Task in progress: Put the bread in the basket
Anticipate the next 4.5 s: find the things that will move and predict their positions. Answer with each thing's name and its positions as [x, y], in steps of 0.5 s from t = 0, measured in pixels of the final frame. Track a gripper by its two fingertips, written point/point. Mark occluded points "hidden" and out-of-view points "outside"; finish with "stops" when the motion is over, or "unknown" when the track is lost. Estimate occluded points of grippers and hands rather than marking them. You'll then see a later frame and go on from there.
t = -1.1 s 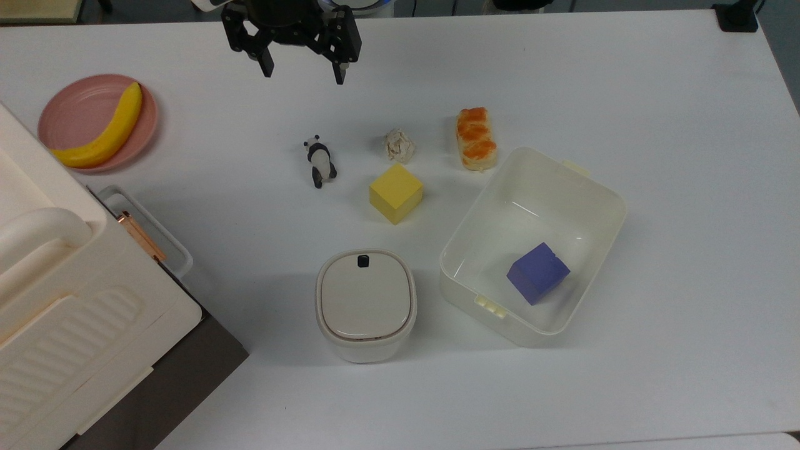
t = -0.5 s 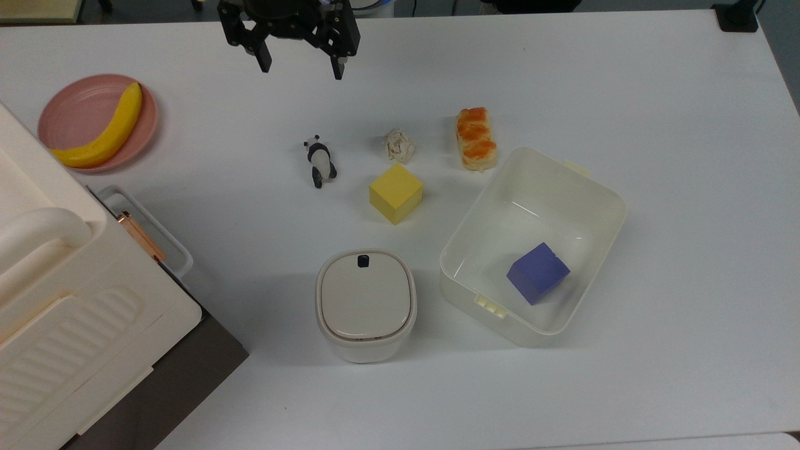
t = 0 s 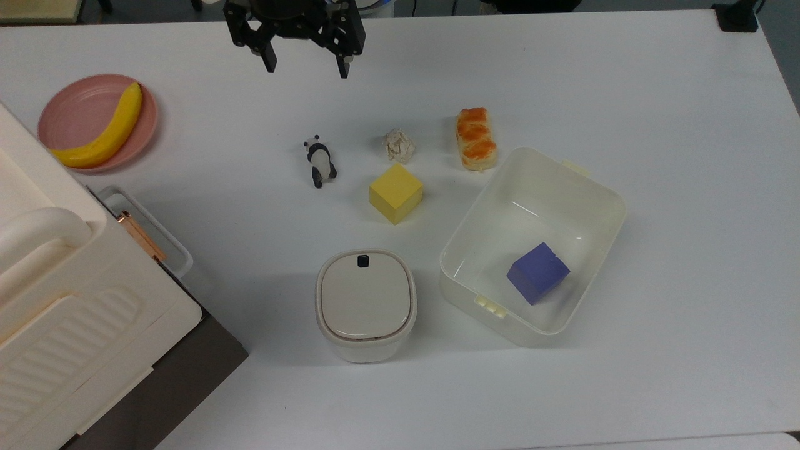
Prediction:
golden bread loaf: [476, 139] [476, 139] [476, 139] [476, 139] [477, 139] [482, 137] [499, 123] [511, 193] [502, 228] [497, 228]
black two-finger gripper: [271, 71]/[344, 77] [301, 77]/[372, 75] [365, 80]/[432, 73] [431, 106]/[490, 97] [445, 132]/[492, 126] [469, 130]/[491, 125] [487, 109]/[508, 108] [498, 166]/[541, 175] [470, 158]/[537, 170] [376, 83]/[450, 90]

